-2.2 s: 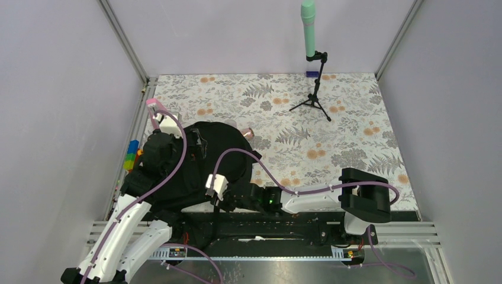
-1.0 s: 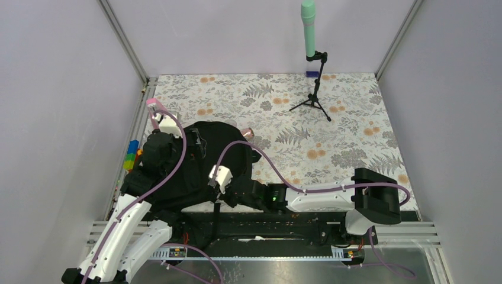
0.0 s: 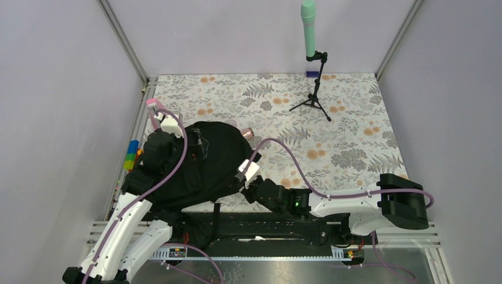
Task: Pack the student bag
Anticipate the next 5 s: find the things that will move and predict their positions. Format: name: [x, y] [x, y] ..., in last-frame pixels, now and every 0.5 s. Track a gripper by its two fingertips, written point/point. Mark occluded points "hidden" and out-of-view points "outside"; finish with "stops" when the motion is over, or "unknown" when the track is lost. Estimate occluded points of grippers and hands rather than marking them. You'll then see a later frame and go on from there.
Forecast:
black backpack: [198, 166] [198, 166] [198, 166] [198, 166] [198, 166] [198, 166] [198, 166] [201, 167] [211, 168] [221, 172] [225, 175]
small pink bottle: [245, 135] [245, 135] [245, 135] [245, 135] [245, 135] [245, 135] [244, 135] [246, 134] [256, 133] [264, 132] [266, 133]
robot's left gripper: [183, 141]/[207, 142] [186, 141]/[209, 142] [208, 145]/[227, 151] [227, 163]/[245, 171] [231, 165]/[247, 172] [207, 148]/[230, 151] [183, 147]/[206, 145] [178, 154]/[201, 152] [199, 156]/[200, 156] [222, 163]/[222, 163] [214, 163]/[231, 165]
robot's right gripper: [237, 181]/[237, 181] [242, 178]/[242, 178] [238, 183]/[238, 183] [239, 200]/[239, 200] [242, 202]/[242, 202] [251, 168]/[269, 160] [237, 151]/[254, 147] [243, 155]/[244, 155] [249, 153]/[249, 153] [277, 171]/[277, 171] [280, 158]/[297, 155]

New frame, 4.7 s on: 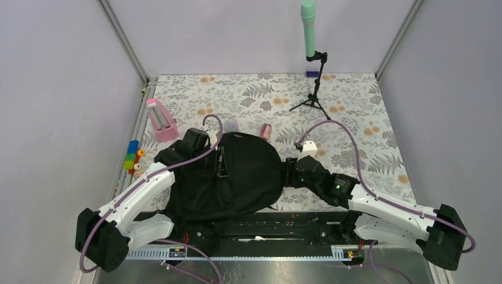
robot's left gripper: [222, 173]/[228, 174] [216, 142]/[235, 145] [217, 142]/[226, 144] [220, 147]/[220, 147] [220, 152]/[220, 152] [220, 153]/[220, 153] stops
robot's right gripper: [282, 175]/[292, 173] [269, 143]/[288, 138] [259, 142]/[272, 138] [262, 154]/[262, 154] [254, 147]/[266, 143] [237, 140]/[243, 138] [235, 137]/[240, 135] [233, 137]/[236, 136] [237, 145]/[242, 144] [228, 138]/[232, 138] [229, 140]/[233, 140]

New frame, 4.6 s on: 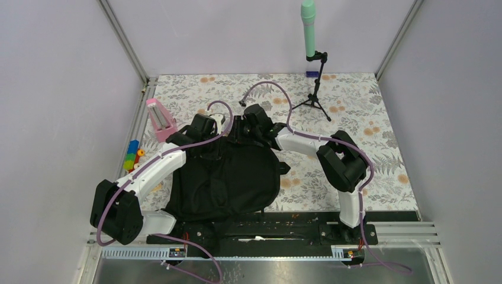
robot's left gripper: [221, 156]/[221, 156] [221, 156]/[221, 156] [221, 156]/[221, 156] [220, 156]/[220, 156] [222, 157]/[222, 157] [204, 132]/[224, 139] [217, 124]/[231, 137] [231, 136]/[234, 140] stops
robot's right gripper: [227, 139]/[232, 139] [229, 141]/[234, 141] [225, 142]/[230, 142] [226, 141]/[226, 141] [235, 141]/[235, 141] [238, 137]/[238, 137] [237, 136]/[237, 136] [239, 136]/[240, 137] [244, 133]/[246, 133] stops

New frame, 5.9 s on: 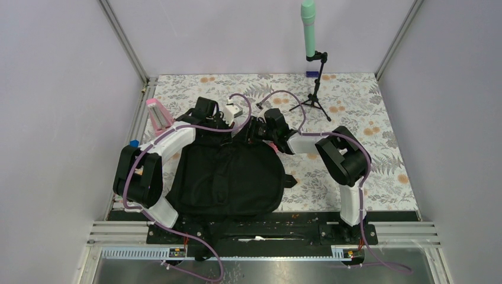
black backpack: [227, 173] [227, 173] [227, 173] [226, 172] [227, 171] [231, 173] [238, 173] stops
small pink bottle: [272, 142] [272, 143] [272, 144] [273, 142] [274, 140] [274, 135] [277, 133] [284, 136] [292, 139] [305, 145] [315, 150]
robot's left gripper: [232, 140]/[232, 140] [231, 140]/[231, 140] [231, 140]/[231, 140] [232, 138]/[232, 139] [224, 137]/[225, 137] [223, 135]/[223, 135] [243, 127]/[250, 135] [280, 156]/[295, 175] [276, 181]/[291, 194] [266, 172]/[270, 174] [253, 166]/[267, 174]
robot's right gripper: [233, 138]/[238, 140] [232, 136]/[233, 137] [234, 136]/[235, 136] [244, 135]/[244, 136] [250, 133]/[253, 134] [264, 139]/[272, 139] [290, 163]/[303, 163] [308, 167]/[326, 170] [310, 170]/[328, 173] [311, 171]/[328, 175] [315, 171]/[335, 176]

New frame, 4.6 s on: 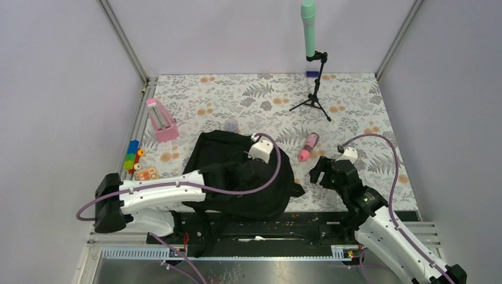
black backpack: [238, 174] [238, 174] [238, 174] [238, 174] [237, 174] [234, 173] [231, 172] [228, 172] stops
small pink bottle: [308, 147] [318, 151] [323, 156] [324, 156] [323, 158] [323, 160] [326, 163] stops
orange Treehouse book: hidden hidden hidden hidden [253, 181] [251, 180] [246, 179] stops
robot's left gripper: [260, 168]/[262, 168] [260, 171]/[278, 183] [278, 180]/[293, 193] [279, 181]/[279, 182] [241, 159]/[241, 159] [197, 155]/[197, 155] [183, 154]/[183, 154] [180, 155]/[181, 155] [182, 155]/[182, 155] stops
robot's right gripper: [310, 172]/[328, 175] [315, 170]/[335, 176] [314, 162]/[333, 170] [315, 163]/[332, 171] [314, 160]/[330, 168] [311, 147]/[328, 153] [286, 133]/[300, 134] [247, 136]/[253, 132] [243, 141]/[247, 138] [246, 141]/[250, 138] [242, 137]/[247, 134]

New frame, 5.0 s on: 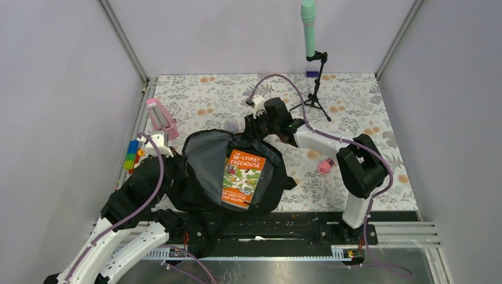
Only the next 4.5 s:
robot's left gripper: [185, 155]/[186, 155] [187, 155]/[187, 155] [188, 155]/[188, 155] [205, 153]/[205, 153] [204, 152]/[204, 152] [204, 152]/[205, 152] [204, 152]/[205, 152] [205, 152]/[206, 152] [212, 153]/[213, 154] [231, 153]/[245, 167]
robot's right gripper: [242, 137]/[247, 134] [240, 134]/[245, 131] [243, 130]/[243, 130] [249, 129]/[249, 129] [247, 135]/[252, 130] [246, 142]/[253, 133] [243, 141]/[249, 130] [241, 140]/[245, 132] [246, 133]/[246, 133] [251, 132]/[251, 132]

